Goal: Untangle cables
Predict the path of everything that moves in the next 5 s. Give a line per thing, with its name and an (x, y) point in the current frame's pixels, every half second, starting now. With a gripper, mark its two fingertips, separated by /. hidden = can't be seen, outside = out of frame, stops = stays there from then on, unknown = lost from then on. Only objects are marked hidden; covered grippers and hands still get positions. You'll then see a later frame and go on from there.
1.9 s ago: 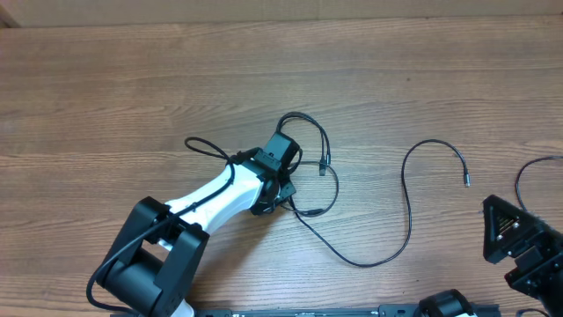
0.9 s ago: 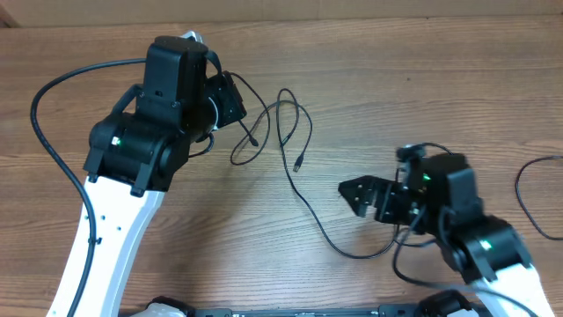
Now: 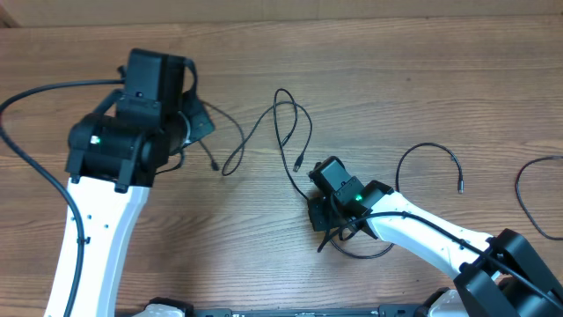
short black USB cable: (253, 136) (242, 144) (247, 149) (251, 153) (254, 154) (257, 155) (259, 156) (260, 154) stops
long black USB cable: (361, 180) (355, 173) (378, 118) (403, 75) (436, 79) (470, 82) (496, 85) (494, 90) stops
robot's left gripper: (187, 121)/(187, 121) (172, 143)/(172, 143) (176, 158)/(176, 157) (193, 170)/(193, 170) (202, 190)/(202, 190) (203, 185)/(204, 184) (203, 186)/(205, 184) (204, 187)/(204, 187) (248, 137)/(271, 127) (179, 175)/(212, 146) (123, 222)/(142, 179)
robot's right gripper: (315, 214)/(320, 213) (312, 188)/(312, 188) (322, 89)/(322, 88) outside outside outside (490, 59)/(490, 59) (458, 34)/(493, 48) (466, 35)/(510, 51) (334, 114)/(372, 122) (256, 183)/(290, 164)

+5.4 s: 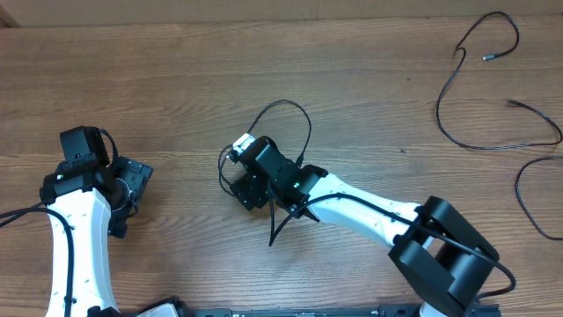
short black USB cable: (262, 152) (262, 153) (269, 149) (305, 124) (345, 107) (373, 97) stops
robot's right gripper: (236, 186)/(262, 163) (231, 211)/(249, 189) (249, 203)/(249, 202) (308, 174)/(308, 174) (384, 116)/(384, 116) (367, 118)/(368, 117) (361, 120)/(385, 118) (371, 96)/(415, 94) (419, 145)/(474, 151) (441, 220)/(495, 233) (459, 258)/(511, 268)

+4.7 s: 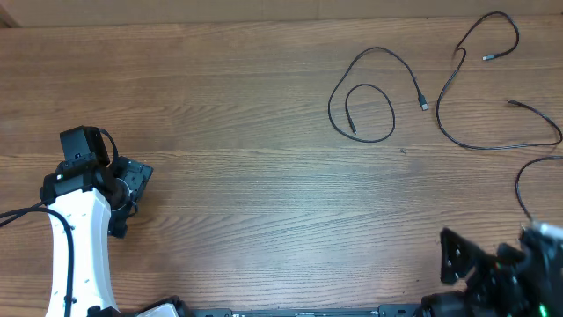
robot's right gripper: (447, 232)/(500, 245) (460, 260)/(510, 270) (460, 260)/(510, 270) (460, 259)/(510, 269) (478, 239)/(527, 243) (485, 212)/(531, 208) (444, 186)/(486, 186) (424, 176)/(463, 178) (412, 177)/(449, 183) (414, 176)/(450, 184) (415, 172)/(452, 179)

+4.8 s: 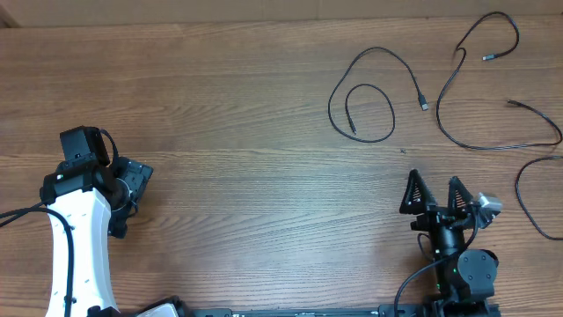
robot's left gripper: (124, 223)/(142, 180) (124, 223)/(142, 180) (124, 223)/(142, 180) (124, 223)/(142, 180) (124, 223)/(142, 180) (124, 223)/(142, 180) (123, 221)/(141, 179) (148, 198)/(176, 166) (155, 202)/(194, 188) (168, 234)/(212, 232) (157, 236)/(204, 231)
robot's right gripper: (415, 172)/(452, 179) (415, 172)/(452, 179) (421, 172)/(459, 179) (413, 175)/(460, 176) (412, 176)/(459, 176) (419, 175)/(467, 177) stops

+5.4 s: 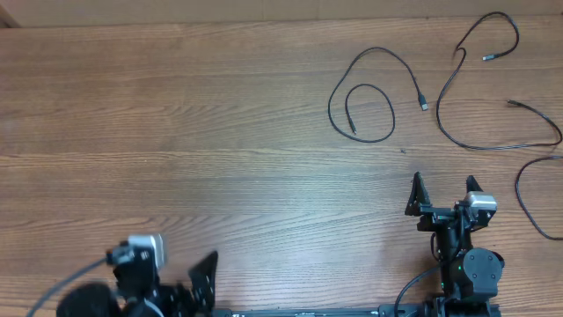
robot's left gripper: (166, 248)/(215, 253) (178, 242)/(227, 270) (192, 186)/(238, 213) (189, 184)/(231, 197) (168, 185)/(214, 188) stops

